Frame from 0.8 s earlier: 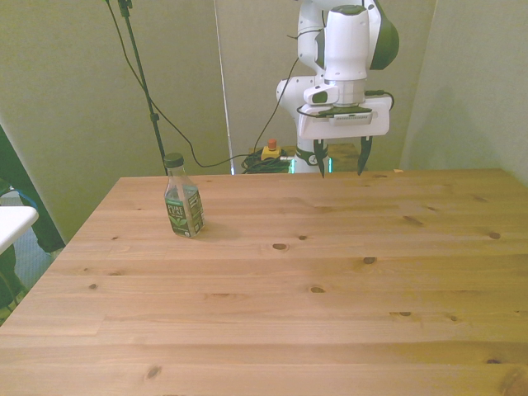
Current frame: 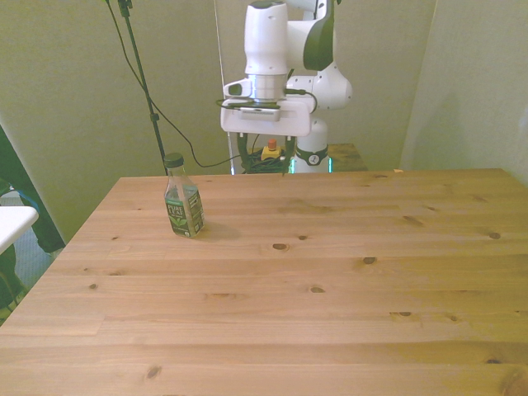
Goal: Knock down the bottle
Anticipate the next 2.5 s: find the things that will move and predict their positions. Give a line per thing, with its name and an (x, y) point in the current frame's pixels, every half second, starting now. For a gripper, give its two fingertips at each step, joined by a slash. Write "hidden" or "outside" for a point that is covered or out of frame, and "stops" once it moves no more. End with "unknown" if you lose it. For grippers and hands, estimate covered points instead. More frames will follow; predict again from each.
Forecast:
robot gripper: (248, 172)/(283, 176) (212, 166)/(246, 171) (190, 162)/(213, 168) (184, 165)/(195, 167) (175, 166)/(181, 168) (166, 167)/(171, 168)

